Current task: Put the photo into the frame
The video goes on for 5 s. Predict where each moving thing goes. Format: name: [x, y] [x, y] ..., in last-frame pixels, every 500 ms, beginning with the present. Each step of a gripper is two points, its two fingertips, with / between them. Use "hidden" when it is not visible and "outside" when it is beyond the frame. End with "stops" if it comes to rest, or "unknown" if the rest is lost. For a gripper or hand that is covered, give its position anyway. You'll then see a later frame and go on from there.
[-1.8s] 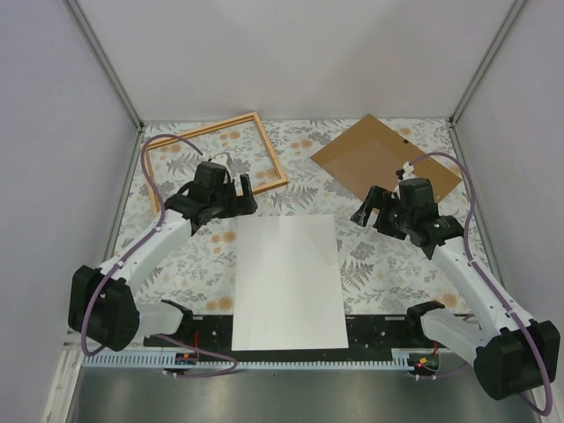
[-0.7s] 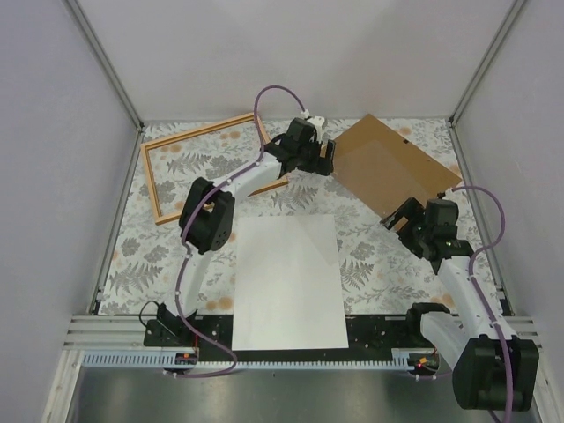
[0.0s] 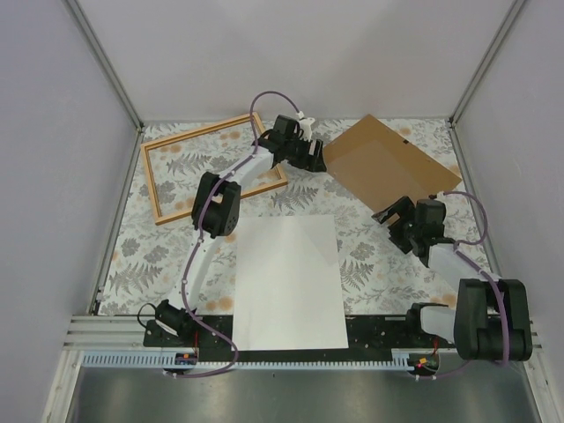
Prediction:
white photo sheet: [289, 279] [289, 279] [289, 279] [289, 279] [291, 282] [298, 288] [304, 294] [285, 295] stops
clear plastic pane: [381, 178] [381, 177] [380, 176] [376, 177] [369, 180] [362, 184] [355, 188] [357, 178] [363, 181] [374, 178] [391, 165]
robot's left gripper: [311, 166]/[326, 171] [314, 171]/[325, 175] [313, 172]/[320, 174] [318, 177]/[322, 177] [316, 187]/[319, 186] [336, 210]/[338, 209] [322, 211]/[326, 210] [311, 205]/[316, 205] [308, 203]/[313, 203] [277, 173]/[296, 173] [258, 163]/[279, 161]
robot's right gripper: [374, 216]/[389, 236] [372, 208]/[385, 227] [372, 204]/[386, 223] [379, 204]/[396, 222] [383, 201]/[401, 218] [374, 188]/[389, 205] [368, 183]/[382, 198] [359, 179]/[366, 194] [372, 187]/[377, 192] [387, 190]/[387, 190] [397, 173]/[397, 173]

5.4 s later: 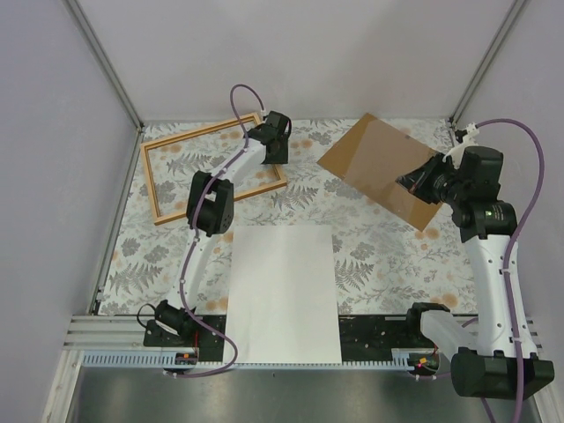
wooden picture frame: [211, 166] [227, 182] [248, 201] [266, 217] [261, 213] [251, 181] [288, 184] [311, 216] [307, 227] stops
white photo sheet: [283, 293] [283, 293] [283, 293] [284, 292] [285, 283] [278, 262] stops
clear plastic pane: [390, 168] [396, 171] [402, 174] [408, 177] [410, 178] [410, 178] [416, 178] [394, 168] [373, 165] [345, 170] [315, 190]
robot's left gripper: [267, 163]/[281, 163] [265, 168]/[265, 168] [301, 211]/[301, 211] [302, 281]/[302, 281] [305, 269]/[305, 269] [290, 223]/[290, 223] [315, 223]/[315, 223] [305, 288]/[305, 288] [292, 272]/[296, 294] [247, 194]/[275, 199] [235, 216]/[256, 209]
robot's right gripper: [398, 179]/[398, 179] [400, 176]/[400, 176] [413, 160]/[413, 160] [433, 155]/[433, 155] [433, 159]/[433, 159] [429, 160]/[429, 160] [443, 147]/[443, 147] [426, 132]/[426, 132] [387, 152]/[387, 152] [368, 163]/[368, 163] [339, 189]/[339, 189]

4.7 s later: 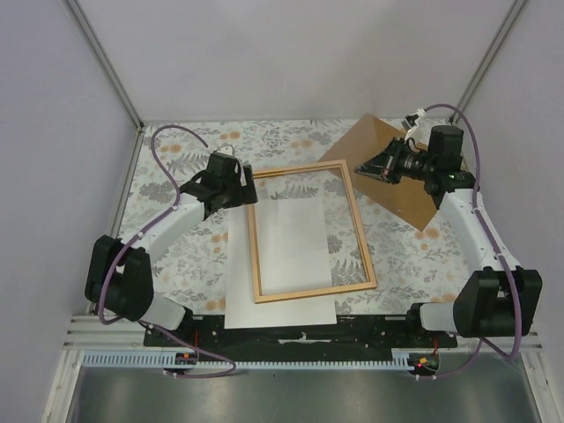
clear plastic pane: [330, 174] [304, 201] [301, 210] [300, 215] [300, 217] [301, 218] stops
robot's left gripper: [230, 201]/[256, 197] [235, 214]/[253, 207] [233, 218]/[243, 213] [237, 224]/[244, 221] [238, 225]/[245, 222] stops
robot's right gripper: [355, 170]/[355, 170] [336, 192]/[336, 192] [330, 200]/[330, 200] [330, 209]/[330, 209] [332, 208]/[332, 208] [332, 208]/[332, 208] [332, 207]/[332, 207] [328, 209]/[328, 209] stops

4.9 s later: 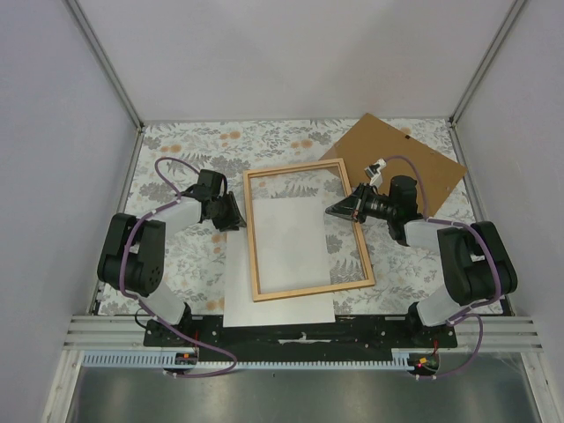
robot's left gripper: [240, 227]/[245, 225] [239, 228]/[245, 225] [238, 228]/[244, 225] [238, 228]/[244, 225] [239, 228]/[245, 226] [240, 229]/[246, 226] [241, 229]/[246, 226] [241, 229]/[246, 226] [241, 229]/[246, 227] [240, 229]/[246, 226] [227, 227]/[242, 220]
robot's right gripper: [326, 211]/[326, 211] [326, 212]/[326, 212] [326, 214]/[326, 214] [326, 219]/[327, 219] [328, 220]/[331, 221] [331, 222]/[336, 223] [334, 222]/[341, 224] [346, 218]/[353, 220] [354, 217]/[361, 220] [359, 208]/[369, 212] [352, 208]/[367, 211]

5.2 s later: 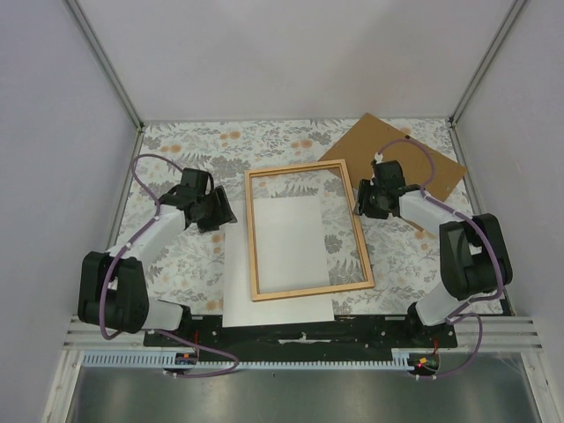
wooden picture frame: [303, 228] [303, 228] [310, 216] [333, 188] [326, 193] [326, 182] [262, 186] [202, 192] [183, 208] stops
white photo sheet: [276, 260] [276, 260] [278, 246] [287, 218] stops
clear plastic pane: [303, 228] [303, 228] [310, 216] [333, 188] [326, 193] [326, 182] [262, 186] [202, 192] [183, 208] stops
robot's left gripper: [219, 227]/[235, 220] [214, 237]/[230, 230] [213, 239]/[229, 232] [217, 239]/[232, 233] [228, 233]/[244, 229] [213, 222]/[231, 215] [189, 186]/[208, 176] [194, 188]/[214, 179] [194, 190]/[214, 181] [204, 192]/[223, 184] [235, 227]/[251, 224]
robot's right gripper: [354, 213]/[367, 215] [353, 218]/[359, 218] [360, 210]/[363, 210] [382, 193]/[385, 194] [377, 194]/[380, 195] [377, 184]/[380, 185] [304, 182]/[307, 183] [247, 191]/[250, 192] [233, 206]/[236, 207] [231, 181]/[248, 186] [310, 193]/[328, 199]

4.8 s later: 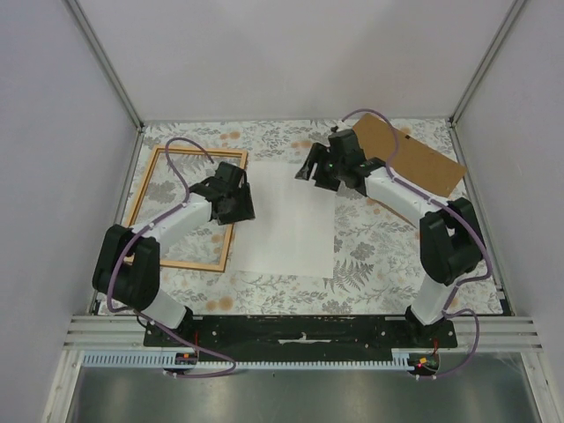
white photo sheet: [286, 218] [286, 218] [293, 219] [297, 230] [298, 234] [299, 234] [299, 231] [304, 225] [304, 220] [307, 225] [312, 234]
robot's left gripper: [234, 220]/[251, 216] [237, 232]/[253, 230] [243, 243]/[260, 244] [240, 263]/[257, 263] [252, 244]/[269, 245] [244, 237]/[263, 238] [255, 235]/[272, 237] [267, 237]/[284, 238] [267, 237]/[284, 239] [264, 245]/[280, 247] [263, 247]/[279, 249]
robot's right gripper: [296, 177]/[313, 184] [315, 208]/[333, 214] [320, 217]/[338, 223] [320, 246]/[337, 251] [337, 244]/[358, 249] [333, 237]/[355, 243] [322, 228]/[341, 234] [323, 226]/[340, 234] [324, 216]/[334, 227] [326, 211]/[333, 223] [330, 224]/[337, 235]

